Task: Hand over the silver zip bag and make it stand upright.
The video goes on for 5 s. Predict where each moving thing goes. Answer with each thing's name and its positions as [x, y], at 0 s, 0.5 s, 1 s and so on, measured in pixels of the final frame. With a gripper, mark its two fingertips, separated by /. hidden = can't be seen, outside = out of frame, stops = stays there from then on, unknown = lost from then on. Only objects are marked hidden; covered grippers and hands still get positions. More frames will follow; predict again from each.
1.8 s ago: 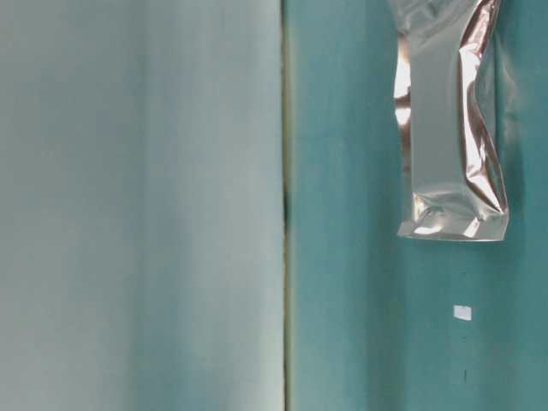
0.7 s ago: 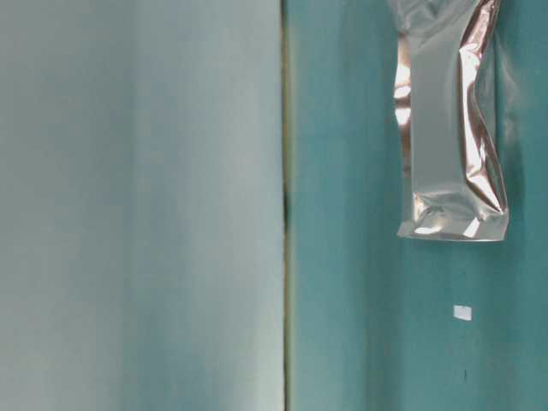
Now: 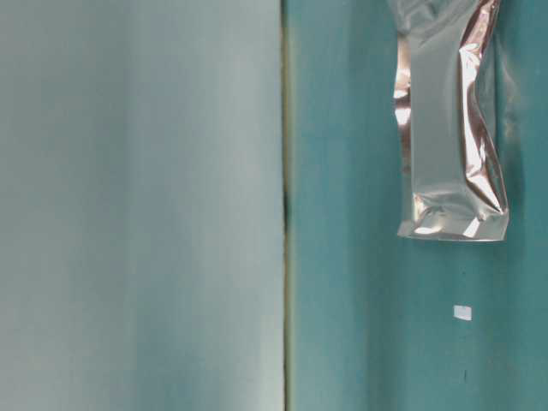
silver zip bag: [447, 110] [447, 110] [447, 110] [447, 110] [438, 116] [399, 130] [349, 115] [310, 113] [292, 133] [285, 158] [292, 172]
left gripper: outside outside [429, 38]/[439, 12] [445, 42]/[453, 21] [435, 45]/[438, 37] [365, 71]/[368, 65] [284, 85]/[285, 80] [240, 98]/[242, 94] [221, 121]/[223, 118] [225, 150]/[226, 147] [238, 168]/[238, 164]

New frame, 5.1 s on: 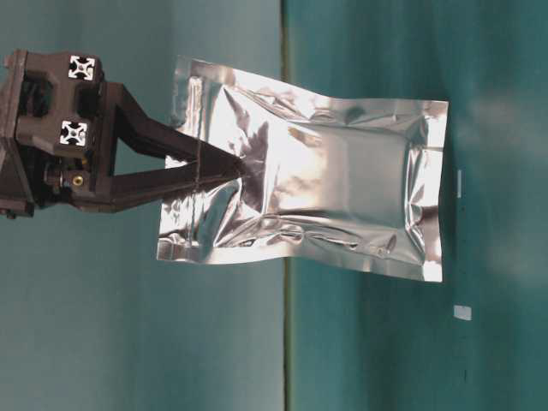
silver zip bag: [298, 171] [307, 168] [310, 163] [312, 170] [313, 176] [313, 176] [313, 176] [314, 176] [316, 177] [318, 174] [321, 171]
left gripper: [243, 168]/[243, 164] [253, 167]/[253, 163] [250, 160]/[250, 157] [251, 168]/[251, 164] [253, 175]/[253, 171] [253, 176]/[253, 172] [253, 175]/[253, 171] [255, 175]/[255, 171] [258, 175]/[258, 172] [261, 173]/[261, 170] [266, 170]/[266, 167]
right gripper: outside [255, 406]/[244, 400] [286, 380]/[266, 366] [296, 385]/[275, 367] [307, 389]/[285, 367] [327, 348]/[306, 333] [362, 258]/[341, 266] [366, 206]/[345, 210] [373, 175]/[353, 178] [380, 167]/[362, 174] [385, 164]/[369, 172]

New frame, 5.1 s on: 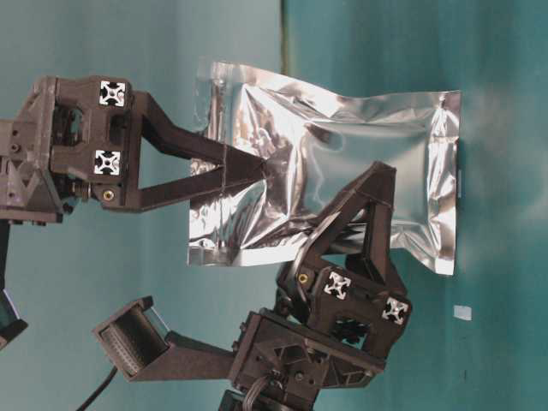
left gripper: [267, 170]/[267, 166] [262, 154]/[246, 161] [216, 132]/[209, 134] [169, 111]/[172, 106] [135, 78]/[141, 74] [119, 59]/[125, 56] [117, 55]/[123, 52] stops

